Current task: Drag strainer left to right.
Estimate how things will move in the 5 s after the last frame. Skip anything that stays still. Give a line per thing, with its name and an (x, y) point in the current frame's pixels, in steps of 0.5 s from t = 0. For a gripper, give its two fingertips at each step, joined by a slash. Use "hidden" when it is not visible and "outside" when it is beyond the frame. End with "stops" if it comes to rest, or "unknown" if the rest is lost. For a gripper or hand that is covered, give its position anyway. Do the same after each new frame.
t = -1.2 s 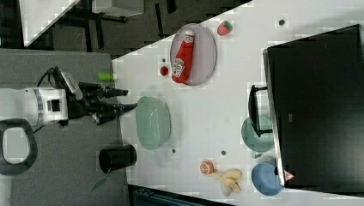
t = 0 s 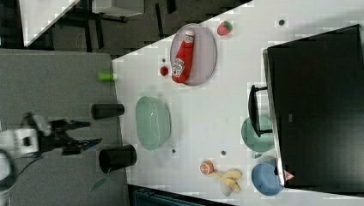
green oval strainer: (153, 122) (153, 122) (153, 122) (153, 123) (157, 124) (163, 125) (172, 124) (188, 121) (203, 117) (213, 116) (220, 116)
black robot gripper: (90, 124)/(102, 140) (114, 122)/(122, 139) (137, 119)/(141, 139) (158, 117)/(159, 138) (161, 118)/(165, 140) (170, 117)/(174, 139) (182, 114)/(186, 138) (198, 109)/(202, 135) (214, 105)/(217, 132) (224, 103)/(228, 129) (227, 103)/(232, 127)

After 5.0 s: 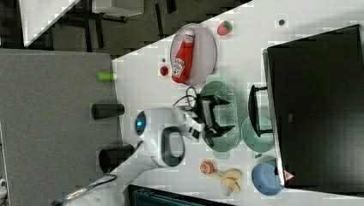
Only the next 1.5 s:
black robot gripper: (230, 102)/(235, 126) (187, 113)/(195, 138) (145, 123)/(155, 150) (107, 133)/(119, 160)

